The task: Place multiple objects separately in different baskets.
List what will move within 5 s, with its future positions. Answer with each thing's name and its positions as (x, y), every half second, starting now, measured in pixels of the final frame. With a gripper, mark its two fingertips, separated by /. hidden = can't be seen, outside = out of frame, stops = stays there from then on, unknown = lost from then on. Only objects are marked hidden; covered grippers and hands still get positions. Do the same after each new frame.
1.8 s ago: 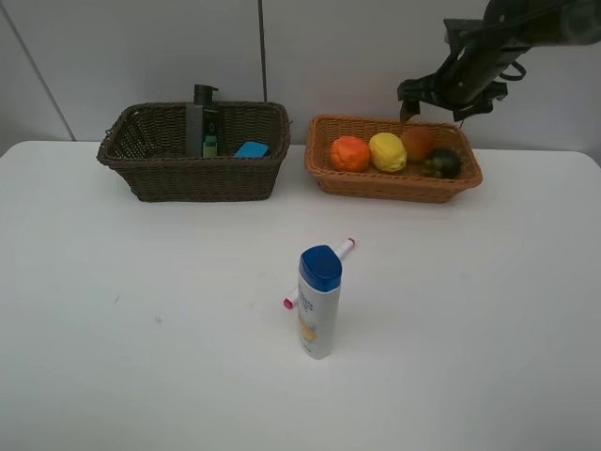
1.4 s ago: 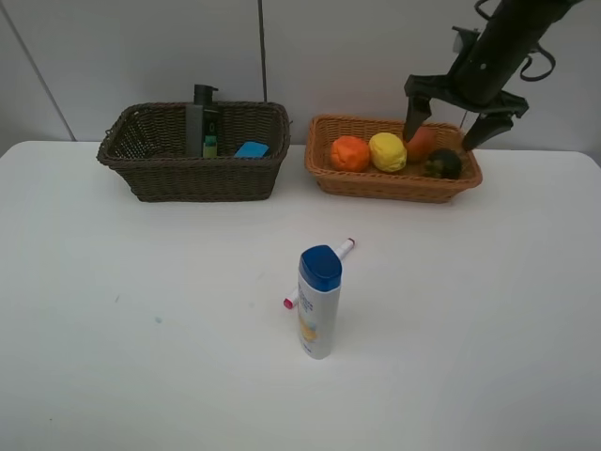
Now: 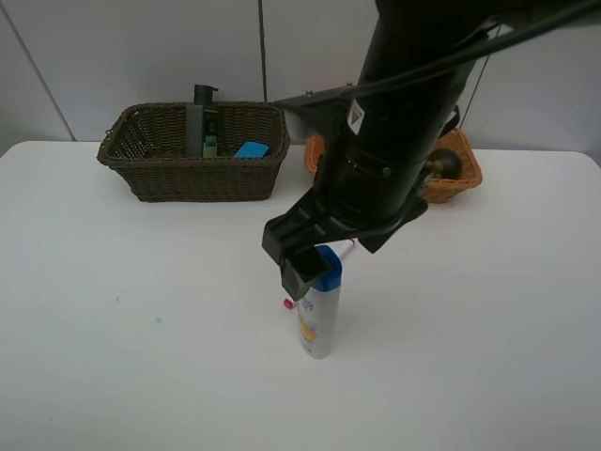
white shampoo bottle with blue cap: (318, 302) (321, 302) (310, 272) (277, 194) (244, 117) (250, 113) (245, 142) (233, 152) stops
dark pump bottle with green label: (202, 133) (202, 133) (202, 133) (202, 133) (202, 133) (202, 133) (200, 133) (176, 134) (170, 134) stops
black robot gripper: (297, 300)/(372, 252) (307, 304)/(357, 266) (298, 278)/(328, 248) (262, 209)/(278, 181) (227, 139)/(228, 114) (243, 112)/(237, 97) (252, 100)/(261, 91) (292, 138)/(353, 129) (306, 239)/(380, 231) (308, 263)/(368, 257) (308, 269)/(353, 266)

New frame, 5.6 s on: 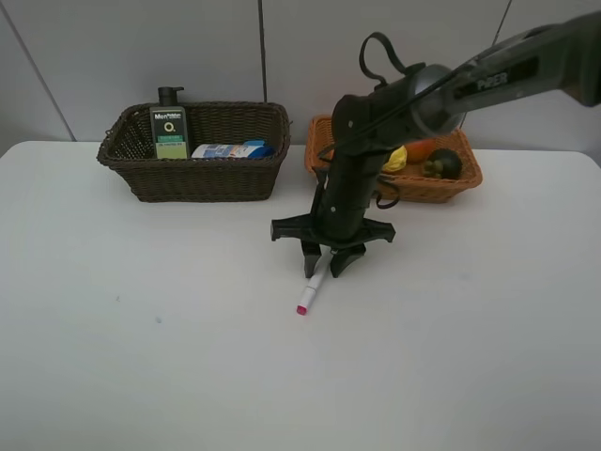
white marker with pink ends: (318, 275) (326, 251) (297, 159) (247, 51) (256, 84) (267, 138) (252, 139) stops
black robot gripper: (309, 277)/(335, 277) (317, 251)/(336, 249) (289, 159)/(304, 159) (239, 67)/(250, 60) (240, 91)/(244, 65) (289, 80)/(307, 58) (401, 51)/(460, 54) outside outside outside outside

